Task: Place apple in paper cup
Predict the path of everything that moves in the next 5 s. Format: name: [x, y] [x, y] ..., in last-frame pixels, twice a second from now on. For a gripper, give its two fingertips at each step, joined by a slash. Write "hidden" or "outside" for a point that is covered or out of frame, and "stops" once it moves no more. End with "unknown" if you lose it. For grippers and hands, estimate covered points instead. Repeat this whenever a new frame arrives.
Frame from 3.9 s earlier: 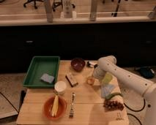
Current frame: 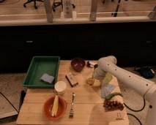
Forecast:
small red-yellow apple: [90, 81] [90, 81] [90, 81] [90, 81] [90, 80] [88, 79] [87, 78] [86, 77] [84, 76] [83, 75] [82, 74]
robot's right gripper: [101, 85]/[87, 81] [101, 85]/[87, 81] [101, 85]/[87, 81] [100, 84]/[86, 81] [98, 83]/[84, 80] [94, 82]/[85, 81] [91, 82]/[90, 82] [91, 81]/[90, 81] [91, 79]/[90, 79] [89, 77]/[88, 77] [86, 76]/[85, 76]

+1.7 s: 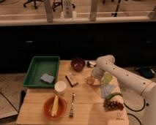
small red-yellow apple: [90, 81] [89, 80] [88, 79] [86, 78] [85, 77] [84, 76] [82, 75] [81, 74] [80, 73] [78, 72] [77, 73]
robot's right gripper: [99, 84]/[85, 80] [97, 83]/[84, 80] [92, 82]/[87, 81] [91, 82]/[90, 82] [91, 80]/[90, 80] [91, 79]/[90, 79] [89, 77]/[88, 77] [84, 75]/[83, 75] [79, 74]/[78, 74] [74, 74]/[73, 75] [71, 75]/[70, 75]

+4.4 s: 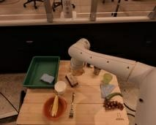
small red-yellow apple: [79, 72] [77, 73] [75, 74] [73, 75] [71, 76] [70, 77] [68, 78] [66, 79] [64, 80] [62, 81] [62, 81]
white paper cup: [60, 88] [60, 88] [60, 88] [60, 89] [60, 89] [60, 90] [59, 90] [59, 90] [59, 91] [59, 91] [58, 92]
robot's right gripper: [76, 74]/[75, 74] [71, 75]/[70, 75] [70, 75]/[69, 76] [68, 76]/[67, 76] [67, 76]/[66, 76] [66, 77]/[65, 78] [65, 78]/[64, 79] [64, 80]/[63, 80] [63, 82]/[62, 82] [62, 83]/[61, 84] [62, 83]/[61, 83]

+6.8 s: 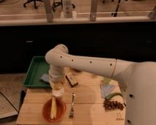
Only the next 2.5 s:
small red-yellow apple: [58, 86] [57, 87] [58, 92] stops
robot's right gripper: [62, 86]/[51, 93] [64, 84]/[49, 95] [64, 83]/[49, 94] [65, 83]/[50, 93] stops

